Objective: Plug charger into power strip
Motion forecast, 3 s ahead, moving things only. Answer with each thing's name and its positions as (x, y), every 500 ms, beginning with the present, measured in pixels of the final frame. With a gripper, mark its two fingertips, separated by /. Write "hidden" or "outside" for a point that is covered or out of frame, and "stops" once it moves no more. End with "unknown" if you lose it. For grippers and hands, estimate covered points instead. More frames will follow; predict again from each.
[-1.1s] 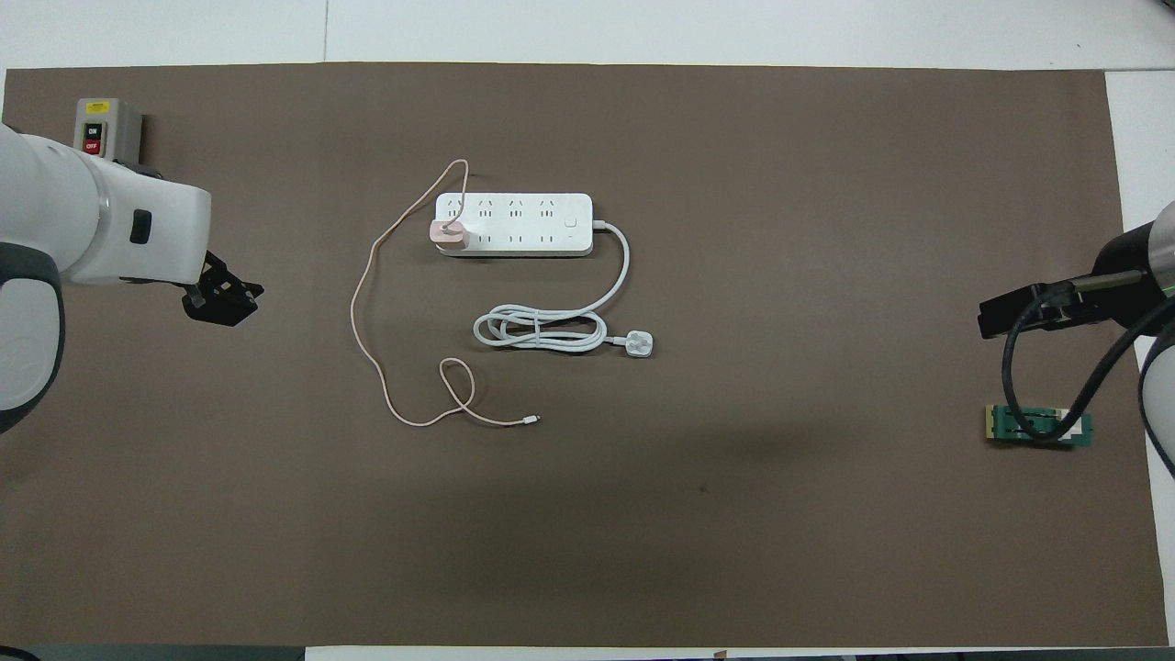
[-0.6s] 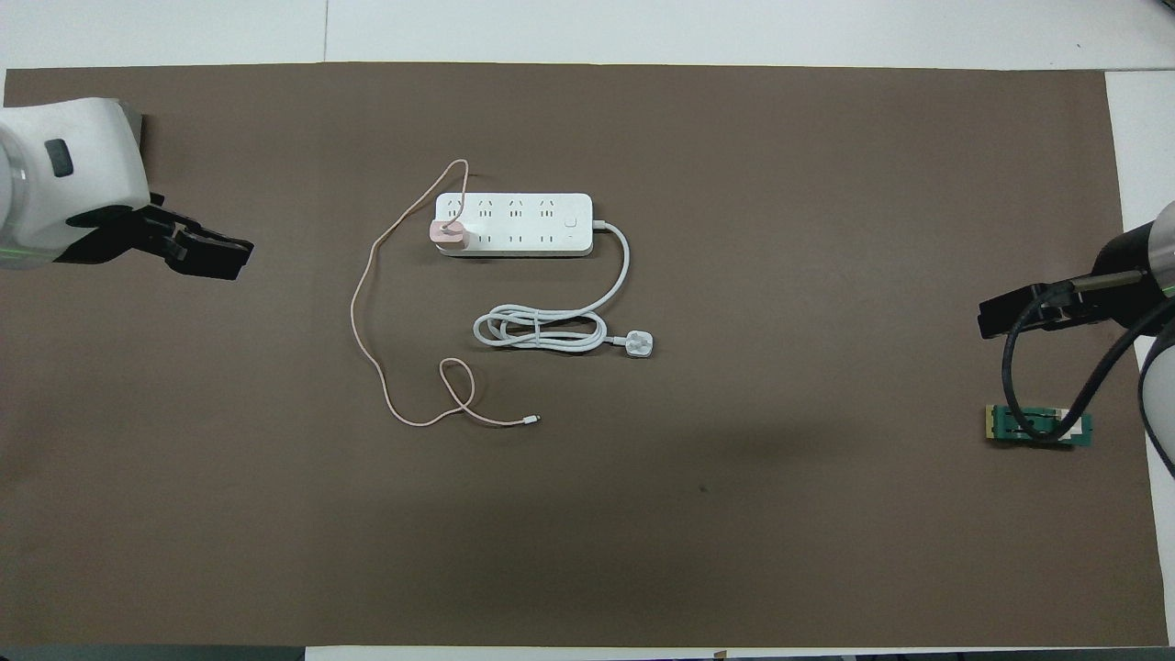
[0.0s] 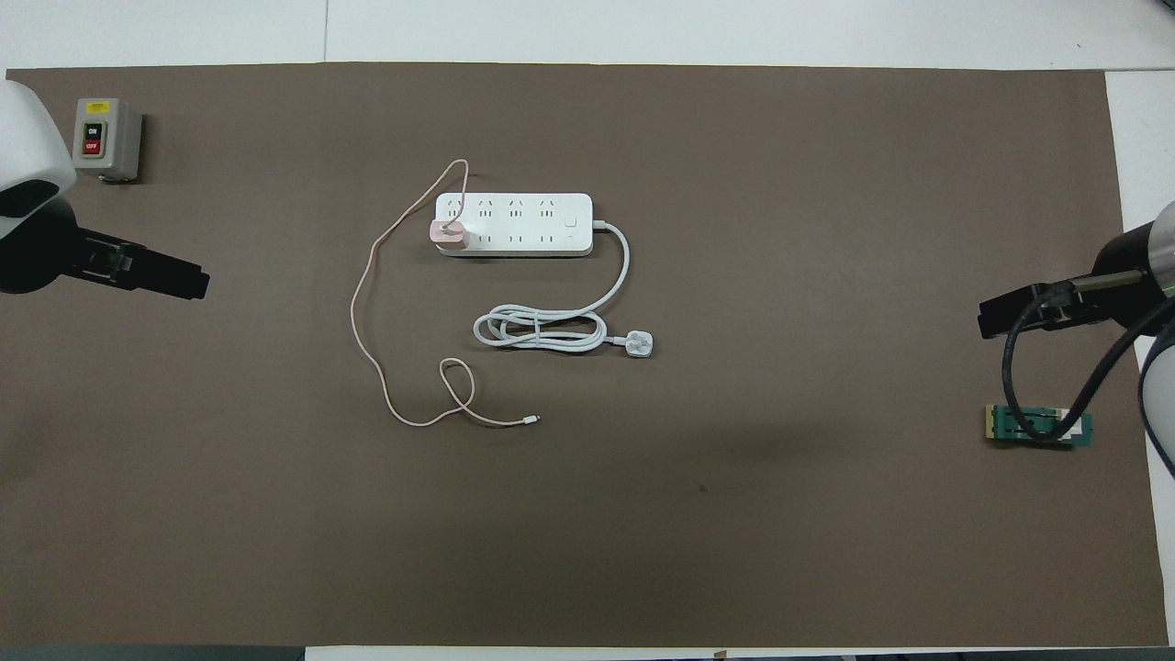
robot's left gripper: (194, 285)/(101, 264) (148, 292)/(50, 282) (92, 285)/outside (109, 283)/(9, 279) (154, 315)/(60, 308) stops

